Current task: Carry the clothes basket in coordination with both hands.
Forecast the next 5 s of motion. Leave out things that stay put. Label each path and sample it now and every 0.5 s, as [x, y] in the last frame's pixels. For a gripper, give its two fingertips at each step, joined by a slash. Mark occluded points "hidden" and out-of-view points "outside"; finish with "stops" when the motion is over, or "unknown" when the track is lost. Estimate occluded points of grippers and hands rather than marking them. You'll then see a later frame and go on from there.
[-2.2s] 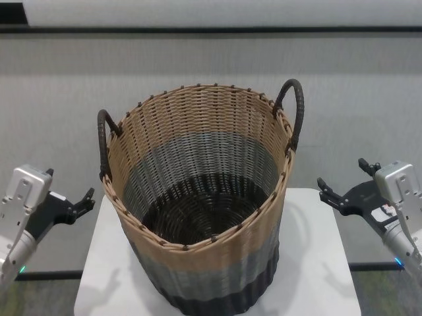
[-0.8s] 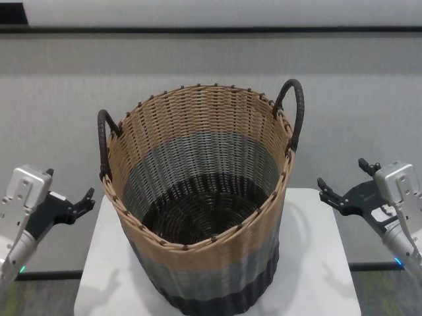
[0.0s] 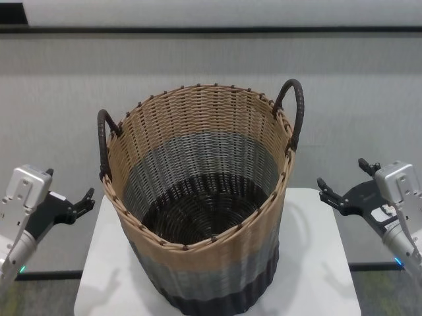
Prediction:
robot's left gripper: [52, 163]/[91, 182] [40, 152]/[82, 167] [20, 124]/[65, 132] [29, 116]/[73, 121] [45, 117]/[88, 123] [63, 122]/[103, 128] [69, 121]/[107, 126] [79, 117]/[116, 123] [96, 121]/[132, 131] stops
robot's right gripper: [318, 180]/[355, 162] [321, 160]/[359, 145] [315, 138]/[352, 127] [297, 138]/[333, 126] [283, 135]/[319, 123] [278, 131]/[313, 119] [276, 132]/[311, 119] [273, 133]/[307, 121] [271, 133]/[305, 121] [272, 131]/[306, 119] [274, 130]/[304, 120]

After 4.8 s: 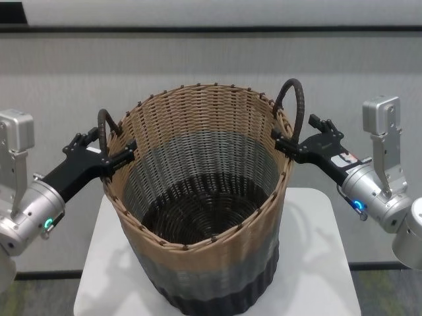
woven clothes basket: [202, 196] [203, 196] [206, 196] [208, 196] [209, 197] [209, 197] [209, 196] [209, 194] [210, 192] [207, 190] [204, 187]
robot's left gripper: [97, 122]/[132, 133] [96, 122]/[132, 133] [96, 122]/[131, 133] [96, 122]/[131, 133] [98, 122]/[130, 132] [104, 124]/[124, 130] [109, 126]/[117, 129] [110, 127]/[116, 129] [110, 120]/[116, 122] [110, 107]/[116, 109] [109, 104]/[115, 106]
robot's right gripper: [273, 131]/[305, 119] [277, 129]/[301, 121] [284, 128]/[295, 123] [289, 127]/[292, 126] [291, 127]/[292, 127] [291, 127]/[292, 127] [291, 127]/[292, 127] [291, 127]/[292, 126] [292, 121]/[294, 121] [292, 117]/[294, 116] [292, 116]/[293, 116]

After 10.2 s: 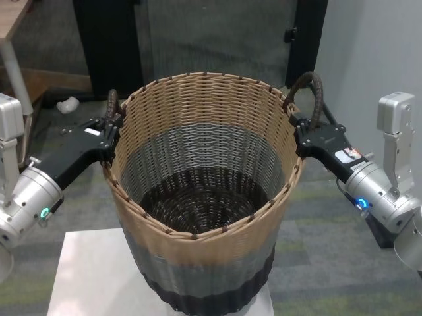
woven clothes basket: [204, 189] [204, 189] [204, 189] [204, 190] [202, 195] [186, 207] [177, 220] [171, 223] [169, 225] stops
robot's left gripper: [110, 106]/[116, 108] [110, 106]/[116, 108] [110, 106]/[116, 108] [111, 107]/[117, 110] [107, 116]/[113, 118] [96, 128]/[102, 130] [92, 139]/[98, 141] [89, 147]/[95, 149] [88, 152]/[94, 153] [88, 152]/[94, 153] [86, 150]/[98, 153]
robot's right gripper: [291, 117]/[292, 117] [291, 117]/[292, 117] [291, 117]/[292, 117] [291, 117]/[292, 117] [284, 122]/[285, 121] [267, 138]/[268, 138] [256, 152]/[257, 152] [247, 161]/[248, 161] [247, 165]/[248, 164] [247, 165]/[248, 164] [243, 165]/[250, 162]

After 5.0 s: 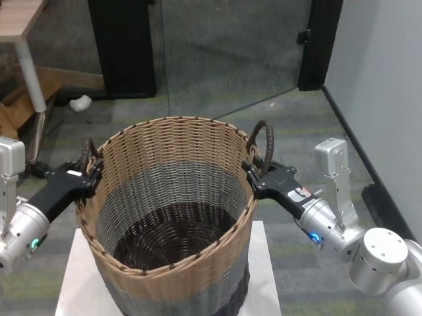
woven clothes basket: [168, 225] [167, 226] [166, 227] [166, 227] [166, 227] [165, 227] [165, 227] [165, 227] [164, 227] [159, 227] [100, 243]
robot's left gripper: [86, 150]/[98, 153] [80, 148]/[105, 154] [72, 146]/[107, 155] [55, 147]/[93, 153] [44, 132]/[83, 138] [40, 98]/[82, 106] [23, 42]/[74, 58] [15, 16]/[71, 37] [18, 22]/[72, 42] [19, 25]/[73, 44] [19, 26]/[73, 45]
robot's right gripper: [243, 165]/[250, 162] [237, 167]/[254, 159] [233, 169]/[259, 157] [237, 165]/[267, 151] [246, 157]/[276, 142] [258, 139]/[289, 125] [286, 96]/[320, 89] [307, 77]/[341, 74] [304, 79]/[338, 76] stops

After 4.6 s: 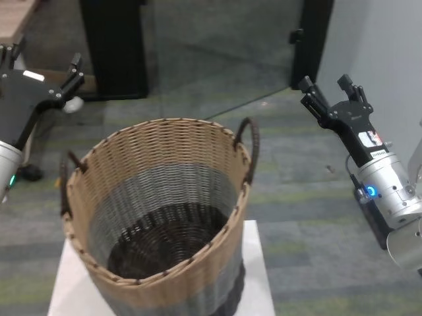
woven clothes basket: [158, 227] [86, 247] [13, 267] [0, 315] hidden hidden hidden hidden hidden hidden hidden

